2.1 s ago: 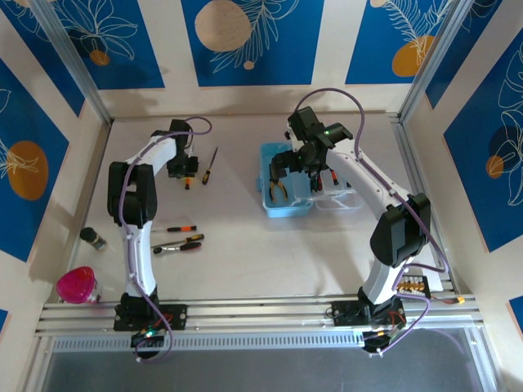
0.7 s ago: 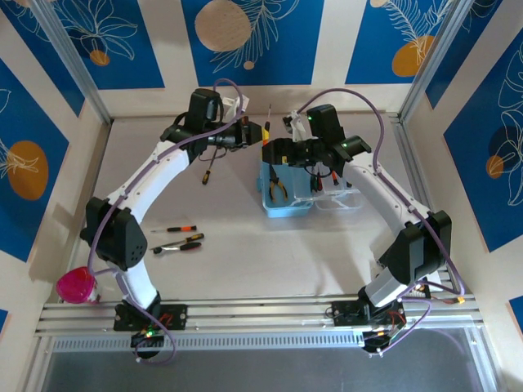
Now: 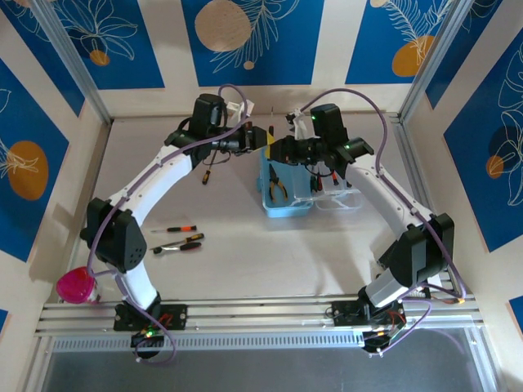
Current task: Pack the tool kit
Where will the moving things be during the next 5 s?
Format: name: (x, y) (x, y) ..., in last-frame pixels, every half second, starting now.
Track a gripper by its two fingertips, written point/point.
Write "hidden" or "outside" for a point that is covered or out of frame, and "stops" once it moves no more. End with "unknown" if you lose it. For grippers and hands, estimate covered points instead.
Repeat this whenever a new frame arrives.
orange and black screwdriver: (271, 132) (318, 136) (330, 156) (327, 161) stops
file with black and yellow handle: (210, 166) (210, 166) (210, 166) (210, 166) (210, 166) (210, 165) (210, 164) (210, 163) (224, 159) (274, 133) (278, 135)
robot's left gripper: (271, 143)/(272, 142) (218, 144)/(240, 138) (181, 173)/(209, 172) (183, 175)/(211, 174) (181, 173)/(209, 172) (190, 169)/(207, 172) (201, 176)/(212, 177) (209, 173)/(211, 173) (222, 171)/(223, 171) (271, 146)/(271, 146) (275, 145)/(276, 145)
robot's right gripper: (268, 153)/(270, 153) (312, 157)/(314, 157) (333, 175)/(335, 175) (331, 179)/(334, 179) (320, 170)/(348, 166) (289, 166)/(319, 163) (288, 159)/(317, 157) (295, 165)/(323, 164) (290, 163)/(317, 163) (273, 148)/(291, 152) (274, 138)/(285, 143)

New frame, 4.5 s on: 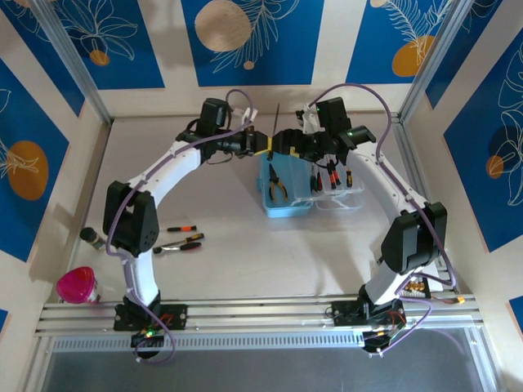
file with black and yellow handle: (274, 133) (278, 135) (281, 138) (289, 140) (316, 144) (346, 152) (349, 161) (350, 165) stops
robot's left gripper: (271, 146)/(272, 146) (275, 145)/(276, 145) (282, 153)/(282, 153) (282, 155)/(283, 155) (245, 151)/(264, 146) (191, 168)/(217, 165) (187, 174)/(214, 172) (187, 175)/(214, 173) (189, 174)/(215, 172) (189, 176)/(215, 174) (184, 182)/(211, 180)
robot's right gripper: (273, 147)/(291, 152) (274, 138)/(285, 143) (282, 128)/(292, 133) (280, 138)/(280, 138) (319, 138)/(319, 138) (348, 151)/(349, 151) (348, 158)/(349, 158) (346, 163)/(346, 163) (349, 161)/(349, 161) (343, 161)/(346, 160) (334, 158)/(358, 154)

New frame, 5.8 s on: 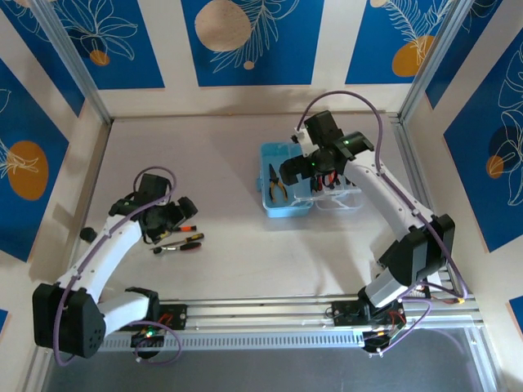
ratchet wrench with dark handle: (177, 247) (178, 247) (179, 234) (178, 231) (178, 231) (178, 231) (179, 229) (180, 227) (178, 229) (175, 231) (188, 218)
orange and black screwdriver: (175, 229) (175, 229) (177, 224) (181, 216) stops
file with black and yellow handle: (178, 242) (178, 242) (180, 230) stops
robot's left gripper: (166, 232)/(190, 213) (167, 243)/(185, 222) (173, 225)/(186, 208) (183, 211)/(192, 201) (174, 218)/(187, 207) (164, 244)/(176, 235) (166, 243)/(178, 234) (168, 226)/(179, 216) (167, 230)/(178, 221) (171, 226)/(171, 225) (167, 226)/(167, 226)
robot's right gripper: (288, 176)/(316, 166) (269, 184)/(294, 172) (265, 188)/(290, 176) stops

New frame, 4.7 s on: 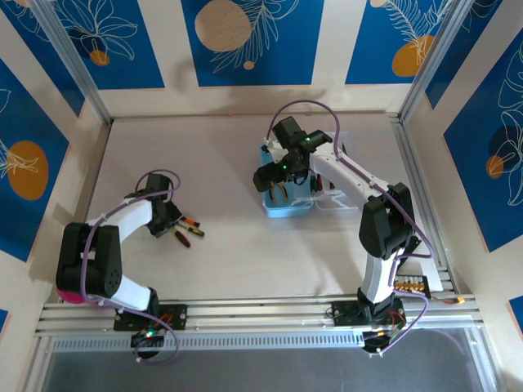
ratchet wrench with dark handle: (174, 231) (197, 209) (221, 188) (244, 166) (253, 160) (263, 165) (299, 169) (302, 171) stops
robot's left gripper: (171, 225)/(171, 225) (164, 215)/(164, 215) (201, 177)/(202, 177) (244, 157)/(244, 157) (254, 152)/(254, 152) (239, 155)/(256, 146) (183, 179)/(210, 173) (177, 192)/(205, 189) (174, 192)/(202, 188) (171, 201)/(199, 194) (173, 221)/(194, 212)
robot's right gripper: (262, 186)/(286, 176) (264, 184)/(289, 174) (247, 174)/(266, 168) (238, 174)/(254, 172) (245, 173)/(251, 173) (257, 177)/(260, 177) (296, 182)/(300, 182) (303, 179)/(308, 179) (301, 180)/(306, 180) (295, 176)/(310, 175) (274, 177)/(302, 169)

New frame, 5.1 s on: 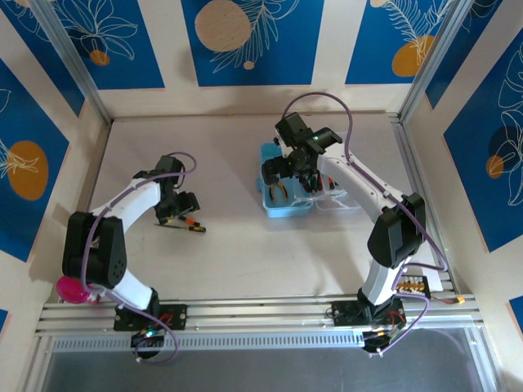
orange and black screwdriver: (181, 218) (181, 217) (202, 200) (222, 182) (242, 164) (260, 157) (271, 153) (308, 154) (314, 161) (320, 167) (323, 170)
robot's left gripper: (172, 220)/(192, 211) (173, 221)/(188, 216) (182, 215)/(185, 214) (189, 210)/(190, 210) (241, 162)/(241, 162) (261, 156)/(261, 156) (262, 154)/(264, 153) (189, 163)/(216, 159) (170, 200)/(199, 198) stops
robot's right gripper: (272, 178)/(301, 170) (271, 180)/(300, 172) (274, 183)/(302, 175) (274, 182)/(302, 175) (257, 175)/(283, 172) (258, 170)/(270, 170) (262, 168)/(262, 168) (315, 169)/(316, 169) (334, 178)/(335, 178) (330, 175)/(331, 175) (326, 177)/(332, 176)

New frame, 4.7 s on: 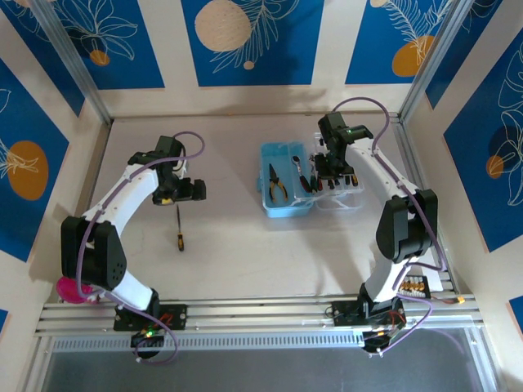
file with black and yellow handle: (180, 229) (180, 229) (180, 229) (180, 229) (182, 230) (203, 208) (229, 179) (254, 160) (275, 152) (296, 145) (332, 145)
robot's left gripper: (171, 200)/(200, 198) (171, 200)/(200, 198) (168, 219)/(191, 218) (175, 234)/(186, 233) (182, 234)/(183, 233) (188, 226)/(188, 226) (221, 185)/(221, 185) (259, 165)/(259, 165) (263, 163)/(263, 163) (238, 169)/(257, 162) (183, 182)/(211, 177)
robot's right gripper: (328, 176)/(331, 176) (324, 174)/(334, 173) (306, 170)/(336, 165) (306, 174)/(336, 169) (305, 174)/(336, 170) (304, 174)/(335, 170) (276, 176)/(304, 170) (247, 179)/(269, 174) (258, 176)/(259, 176) (282, 169)/(285, 168) (335, 169)/(338, 169)

